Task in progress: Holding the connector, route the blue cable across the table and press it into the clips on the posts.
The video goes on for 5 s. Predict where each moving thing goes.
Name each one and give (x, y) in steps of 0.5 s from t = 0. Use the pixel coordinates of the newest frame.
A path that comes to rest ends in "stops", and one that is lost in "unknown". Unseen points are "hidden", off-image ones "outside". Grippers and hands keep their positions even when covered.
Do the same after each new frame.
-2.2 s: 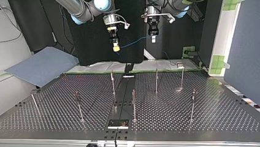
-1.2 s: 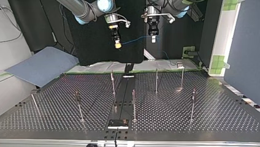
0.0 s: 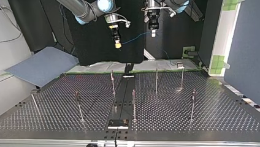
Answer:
blue cable with connector: (151, 35) (155, 39) (160, 44) (163, 50) (166, 56) (169, 64) (176, 73) (180, 79) (185, 84) (188, 87) (190, 89)
robot's left gripper: (153, 36) (158, 39) (168, 47) (174, 52) (184, 60) (188, 68) (198, 78) (199, 84) (205, 89) (210, 93) (214, 100)
robot's right gripper: (118, 45) (123, 52) (127, 56) (131, 62) (137, 67) (140, 73) (145, 80) (152, 83) (158, 92) (164, 91) (163, 93)

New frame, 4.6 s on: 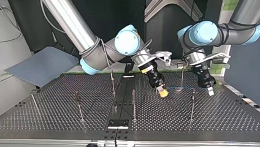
blue cable with connector: (189, 87) (190, 90) (189, 91) (188, 92) (186, 93) (186, 93) (185, 92) stops
robot's left gripper: (212, 95) (218, 103) (212, 106) (210, 109) (208, 100) (201, 89) (199, 84) (195, 74) (191, 77) (185, 85) (183, 95)
robot's right gripper: (164, 91) (162, 93) (161, 98) (158, 99) (157, 100) (157, 99) (156, 99) (153, 99) (151, 100) stops

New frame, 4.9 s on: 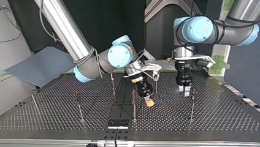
blue cable with connector: (183, 93) (183, 93) (182, 93) (182, 88) (181, 80) (178, 74) (177, 72) (176, 70) (176, 70) (175, 73) (174, 74)
robot's left gripper: (184, 93) (182, 103) (182, 103) (180, 94) (177, 82) (174, 78) (171, 74) (169, 72) (166, 72) (166, 77) (168, 84)
robot's right gripper: (151, 100) (151, 100) (151, 100) (151, 97) (149, 88) (146, 77) (141, 73) (140, 71) (139, 70) (139, 74) (134, 76)

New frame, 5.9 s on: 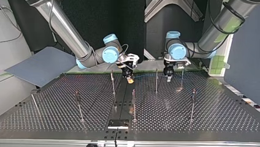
blue cable with connector: (173, 76) (172, 73) (171, 71) (170, 72) (169, 72) (168, 73) (168, 73) (168, 73) (168, 73) (167, 72) (165, 72)
robot's left gripper: (168, 79) (167, 73) (161, 67) (155, 69) (149, 72) (146, 72) (145, 77) (146, 79) (146, 79) (145, 78) (144, 77)
robot's right gripper: (131, 79) (132, 78) (130, 79) (129, 79) (127, 80) (127, 80) (126, 80) (126, 80) (126, 80) (124, 83) (120, 78)

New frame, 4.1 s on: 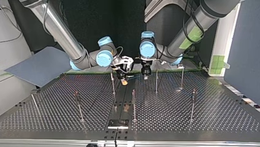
blue cable with connector: (168, 73) (167, 72) (165, 72) (163, 72) (160, 74) (159, 76) (159, 77) (158, 78) (158, 79) stops
robot's left gripper: (146, 79) (144, 77) (143, 78) (142, 79) (146, 85) (146, 89) (146, 95) (148, 102) (149, 106) (150, 105) (149, 100)
robot's right gripper: (126, 80) (124, 82) (119, 77) (115, 80) (108, 85) (109, 84) (107, 87) (109, 91) (103, 95) (99, 98) (99, 98)

